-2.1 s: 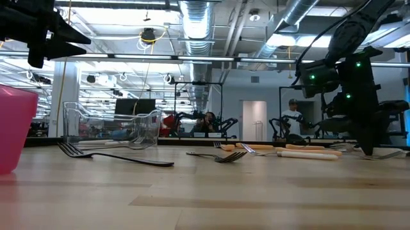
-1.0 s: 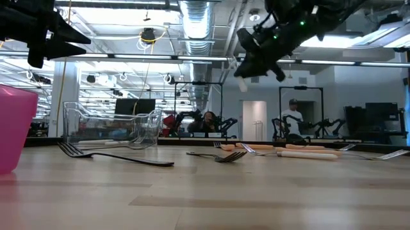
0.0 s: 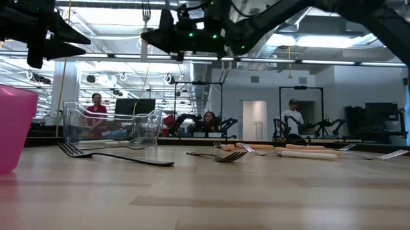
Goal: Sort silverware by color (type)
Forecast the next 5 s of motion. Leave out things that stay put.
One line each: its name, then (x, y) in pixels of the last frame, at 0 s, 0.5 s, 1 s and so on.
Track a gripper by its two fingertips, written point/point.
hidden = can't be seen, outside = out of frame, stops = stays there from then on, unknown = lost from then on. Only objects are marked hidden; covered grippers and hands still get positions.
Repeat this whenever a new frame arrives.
white-handled fork: (145, 31) (139, 41) (141, 56) (142, 65) (142, 73) (143, 81) (141, 93) (139, 100) (140, 100) (137, 123) (133, 138)
robot's right gripper: (142, 35)/(143, 37) (135, 43)/(136, 45) (137, 57)/(138, 59) (139, 57)/(140, 59) (133, 67)/(135, 68) (140, 83)/(142, 84) (140, 95)/(141, 96) (138, 102)/(139, 104) stops

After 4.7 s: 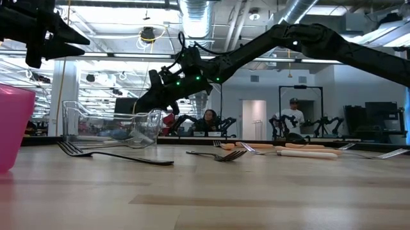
white-handled fork: (136, 132) (131, 142) stops
orange-handled fork: (339, 153) (339, 153) (339, 153) (339, 153) (339, 153) (339, 153) (339, 153) (339, 153) (339, 153) (335, 146) (306, 123)
robot's right gripper: (137, 101)/(141, 106) (138, 88)/(142, 92) (177, 43)/(180, 48) (246, 48)/(249, 51) (280, 93)/(283, 93) (349, 122)/(346, 122) (314, 132)/(312, 131) (326, 163)/(322, 159) (326, 164)/(325, 163) (322, 157)/(322, 156) (296, 130)/(296, 130)

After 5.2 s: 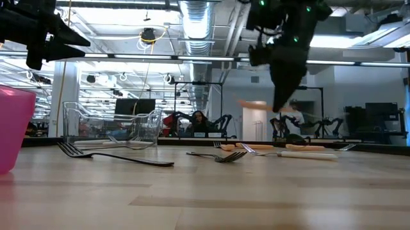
orange-handled fork: (288, 111) (269, 58) hidden hidden hidden hidden hidden hidden hidden hidden hidden
robot's right gripper: (276, 113)/(277, 113) (251, 59)/(251, 62) outside outside outside outside outside outside outside outside outside

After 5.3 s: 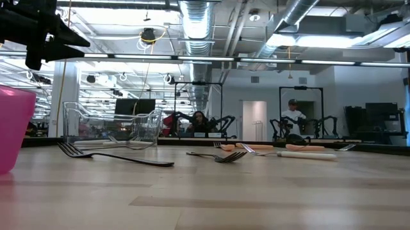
robot's right gripper: outside outside outside (312, 66)/(303, 68) (219, 83)/(227, 85) (223, 103)/(232, 104) (224, 115)/(233, 117) (212, 131)/(222, 132) (212, 135)/(226, 135) (214, 143)/(228, 143) (214, 154)/(228, 154)

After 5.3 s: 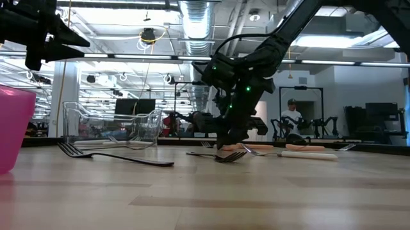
orange-handled fork: (220, 146) (217, 139) (211, 126) (196, 108) (183, 101) (184, 90) (233, 54) hidden hidden hidden hidden
robot's right gripper: (219, 156)/(225, 156) (219, 152)/(224, 152) (214, 127)/(220, 128) (198, 110)/(202, 111) (182, 102)/(185, 104) (201, 87)/(202, 92) (255, 49)/(255, 56) outside outside outside outside

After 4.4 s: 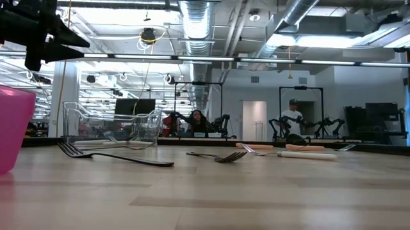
robot's right gripper: outside outside outside outside outside outside outside outside outside outside (403, 39)/(392, 52)

